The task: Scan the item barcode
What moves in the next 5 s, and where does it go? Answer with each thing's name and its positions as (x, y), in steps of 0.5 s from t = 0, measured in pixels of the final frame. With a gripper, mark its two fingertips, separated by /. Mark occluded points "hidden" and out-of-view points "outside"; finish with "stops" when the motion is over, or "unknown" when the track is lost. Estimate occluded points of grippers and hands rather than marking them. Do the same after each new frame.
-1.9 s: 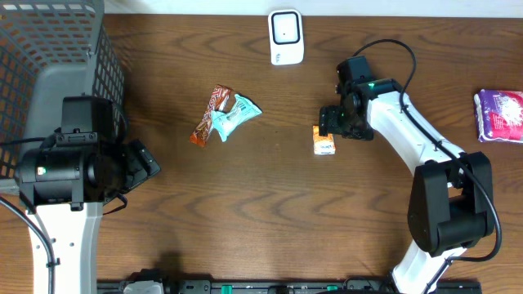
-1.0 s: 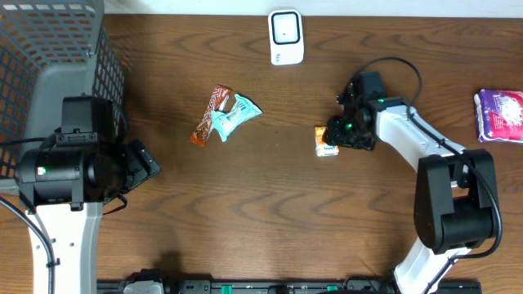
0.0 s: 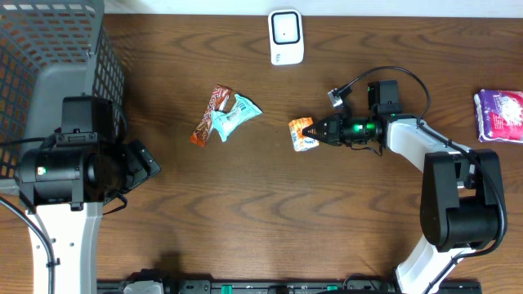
small orange packet: (303, 134) (299, 133) (299, 133) (299, 133) (299, 133) (299, 133) (299, 133) (300, 133) (301, 133) (305, 122) (309, 111)
right gripper: (302, 131)/(308, 135) (298, 131)/(303, 133) (298, 131)/(303, 133) (298, 131)/(303, 133) (298, 131)/(303, 133) (298, 131)/(303, 133) (298, 131)/(303, 133) (299, 131)/(304, 133) (299, 131)/(304, 133) (304, 122)/(309, 124) (308, 114)/(314, 115)

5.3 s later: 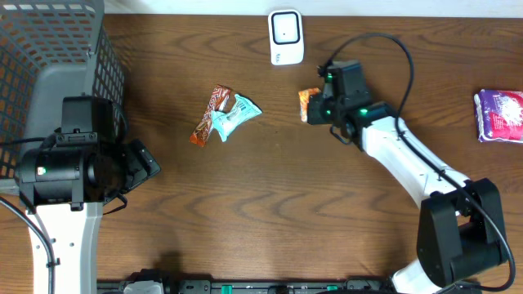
small orange packet: (311, 105) (298, 47) hidden hidden hidden hidden hidden (466, 116) stops
right gripper: (311, 109)/(317, 109) (294, 52)/(301, 52) (284, 36)/(292, 35) (291, 33)/(299, 32) (322, 34)/(330, 34) (374, 50)/(384, 50) (417, 79)/(430, 80) (459, 109)/(475, 109) (450, 87)/(472, 88) (399, 39)/(409, 45) (287, 65)/(299, 73)

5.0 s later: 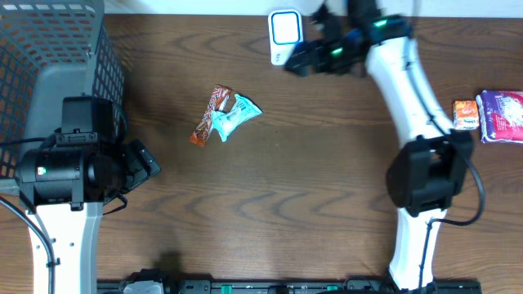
light teal snack packet: (235, 116) (235, 116) (235, 116) (235, 116) (235, 116) (232, 119) (238, 120) (243, 121) (243, 121) (243, 121) (251, 126)
right gripper: (287, 65)/(299, 73) (268, 80)/(285, 88) (250, 94)/(272, 104) (232, 107)/(257, 117) (220, 114)/(244, 125) (219, 121)/(238, 131) (233, 119)/(250, 126) (246, 120)/(263, 125) (249, 124)/(266, 129) (237, 125)/(255, 130) (241, 130)/(257, 133)

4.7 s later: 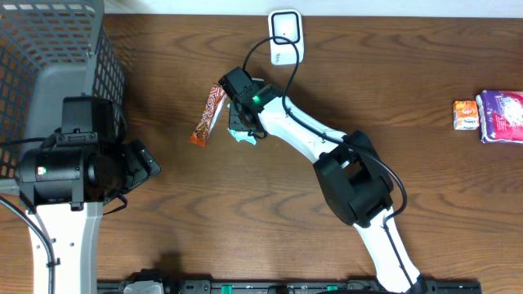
light teal snack packet: (243, 121) (257, 127) (271, 127) (275, 132) (276, 132) (276, 132) (276, 132) (276, 132) (276, 133) (277, 136) (272, 137)
right gripper: (233, 126)/(250, 131) (247, 131)/(263, 133) (262, 130)/(278, 130) (265, 131)/(282, 130) (265, 131)/(282, 130) (264, 131)/(282, 129) (267, 123)/(288, 123) (266, 122)/(287, 122) (267, 130)/(284, 128) (270, 132)/(284, 131) (264, 135)/(283, 130)

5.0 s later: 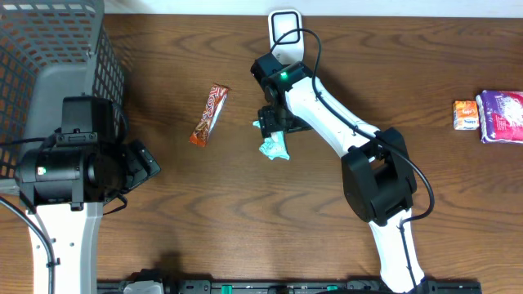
light teal snack packet: (272, 137) (269, 138) (270, 138) (270, 137) (270, 137) (270, 136) (270, 136) hidden (287, 131) (302, 133) (312, 134)
right gripper: (264, 135)/(283, 130) (261, 136)/(282, 130) (256, 135)/(280, 129) (252, 135)/(279, 128) (251, 136)/(277, 130) (254, 138)/(275, 135) (258, 137)/(274, 136) (267, 130)/(279, 131) (280, 122)/(289, 126) (292, 123)/(302, 127) (313, 119)/(325, 124)

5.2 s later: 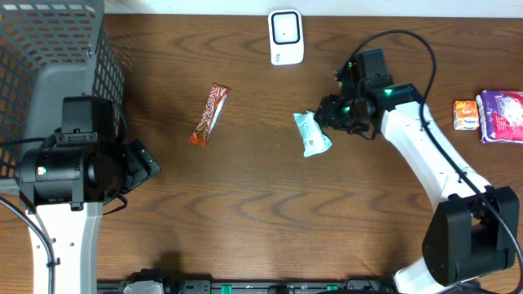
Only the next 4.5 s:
right gripper: (315, 119)/(328, 124) (313, 122)/(330, 126) (304, 128)/(323, 132) (305, 129)/(324, 133) (306, 129)/(324, 133) (306, 129)/(324, 134) (306, 130)/(324, 134) (303, 129)/(318, 133) (300, 128)/(316, 132) (305, 130)/(320, 133)

